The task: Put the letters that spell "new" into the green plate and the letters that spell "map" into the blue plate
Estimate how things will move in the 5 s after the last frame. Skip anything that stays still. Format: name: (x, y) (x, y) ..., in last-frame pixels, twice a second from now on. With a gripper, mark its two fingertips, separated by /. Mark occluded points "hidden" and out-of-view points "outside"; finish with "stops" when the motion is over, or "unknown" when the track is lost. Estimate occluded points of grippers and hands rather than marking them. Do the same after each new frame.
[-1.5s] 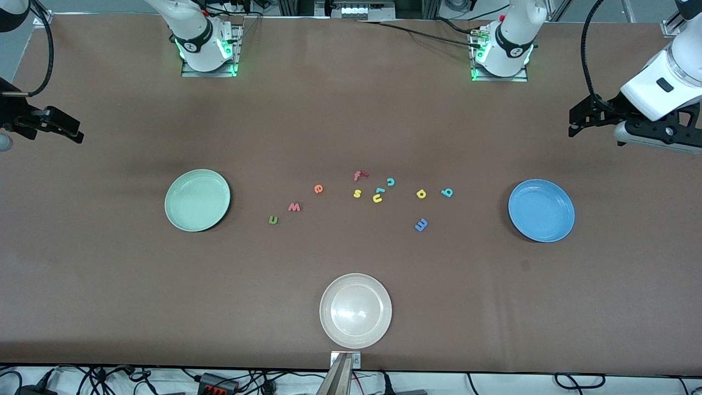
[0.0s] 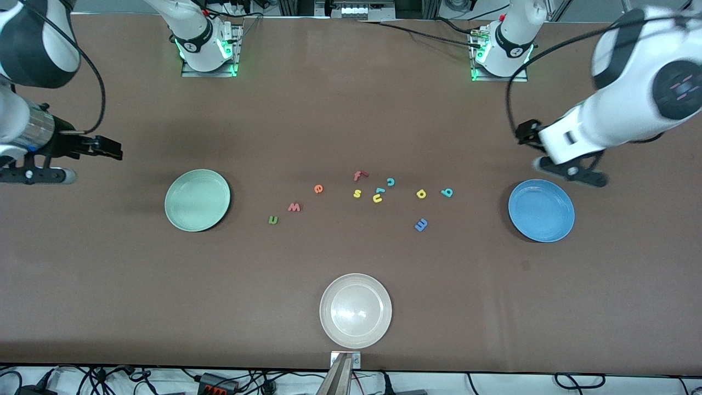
robot's left gripper: (519, 142)/(556, 154) (447, 179)/(477, 195) (422, 203)/(449, 219) (413, 214)/(438, 230) (414, 219)/(430, 231) (420, 225)/(427, 229) (490, 214)/(498, 218) (524, 206)/(532, 209) (518, 202)/(535, 210) (470, 192)/(500, 198) (437, 191)/(465, 183)
robot's right gripper: (83, 157)/(121, 157) (130, 179)/(165, 175) (188, 197)/(220, 190) (221, 218)/(251, 211) (237, 221)/(267, 220) (258, 216)/(282, 220) (261, 220)/(281, 224) (269, 223)/(278, 225) (262, 220)/(270, 222) (217, 203)/(225, 204) (195, 193)/(203, 193)

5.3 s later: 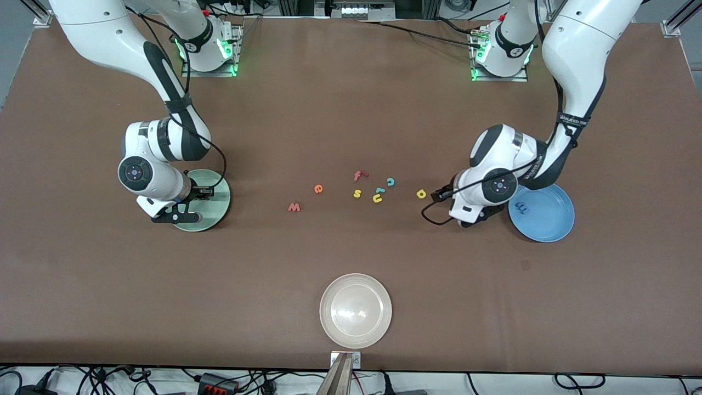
robot's left gripper: (438, 193)/(463, 180) (439, 199)/(462, 183) (438, 200)/(451, 189) (441, 196)/(448, 190) (442, 196)/(448, 191) (459, 194)/(466, 190) (526, 205)/(534, 203) (532, 211)/(545, 211) (497, 201)/(528, 206) (435, 191)/(465, 187) (415, 198)/(440, 188)
robot's right gripper: (196, 197)/(207, 197) (192, 202)/(223, 201) (257, 195)/(287, 196) (299, 193)/(327, 191) (309, 194)/(332, 192) (309, 190)/(331, 191) (312, 189)/(330, 189) (317, 188)/(325, 189) (269, 184)/(278, 184) (215, 187)/(224, 187) (210, 192)/(219, 192)

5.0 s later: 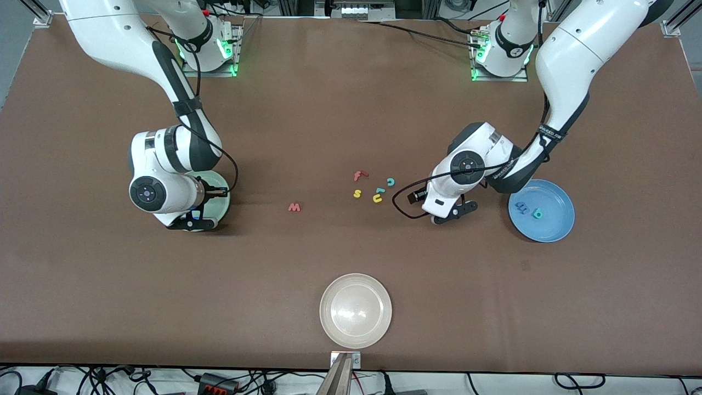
robot's left gripper: (416, 198)/(441, 188) (410, 194)/(428, 187) (413, 194)/(426, 189) (415, 194)/(425, 190) (418, 196)/(425, 193) (453, 196)/(462, 195) (516, 202)/(525, 203) (529, 192)/(539, 193) (520, 194)/(548, 198) (522, 200)/(555, 206) (547, 184)/(586, 194)
robot's right gripper: (210, 192)/(219, 192) (212, 196)/(221, 196) (201, 198)/(224, 198) (217, 203)/(247, 205) (241, 208)/(270, 198) (254, 217)/(276, 197) (268, 216)/(283, 191) (271, 220)/(285, 194) (279, 218)/(287, 190) (288, 218)/(293, 195) (292, 214)/(295, 199)

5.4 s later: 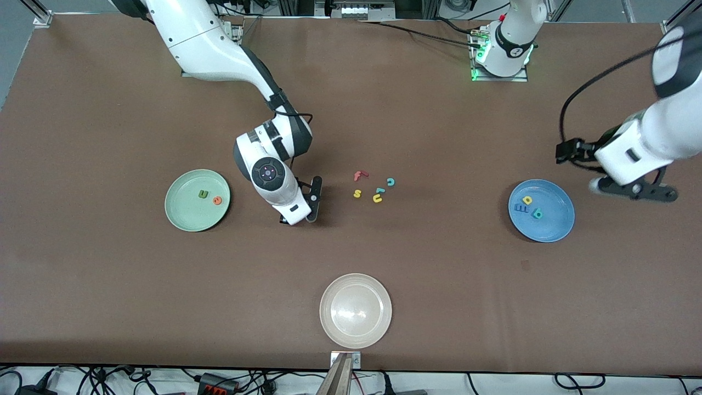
robot's left gripper: (559, 159)/(601, 165) (580, 140)/(624, 144) (576, 141)/(620, 146) stops
robot's right gripper: (293, 213)/(295, 200) (289, 208)/(290, 200) (225, 197)/(230, 190) (172, 196)/(179, 190) (180, 198)/(187, 193) (183, 206)/(189, 201) (173, 212)/(191, 198) (144, 198)/(173, 183) (131, 194)/(165, 194) (64, 183)/(106, 189) (9, 159)/(53, 163)

